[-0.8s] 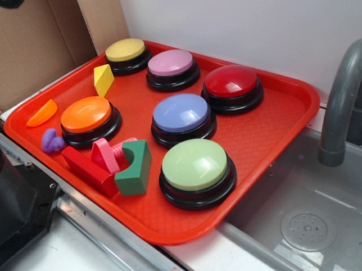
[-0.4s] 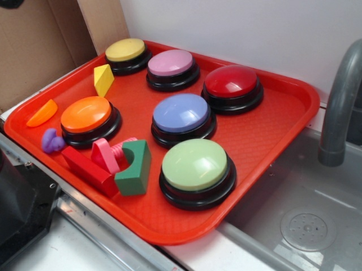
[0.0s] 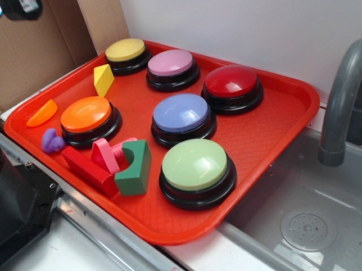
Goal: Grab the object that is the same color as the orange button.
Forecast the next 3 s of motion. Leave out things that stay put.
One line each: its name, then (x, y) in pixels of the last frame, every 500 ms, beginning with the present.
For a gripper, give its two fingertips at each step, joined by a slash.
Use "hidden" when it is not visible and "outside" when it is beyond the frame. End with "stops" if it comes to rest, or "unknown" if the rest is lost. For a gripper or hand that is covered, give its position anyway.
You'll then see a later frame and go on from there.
robot's right gripper: (3, 17)/(35, 18) (18, 45)/(54, 41) (22, 78)/(60, 73) (29, 106)/(66, 99) (39, 115)/(71, 108) (47, 114)/(67, 109) (48, 108)/(69, 103)

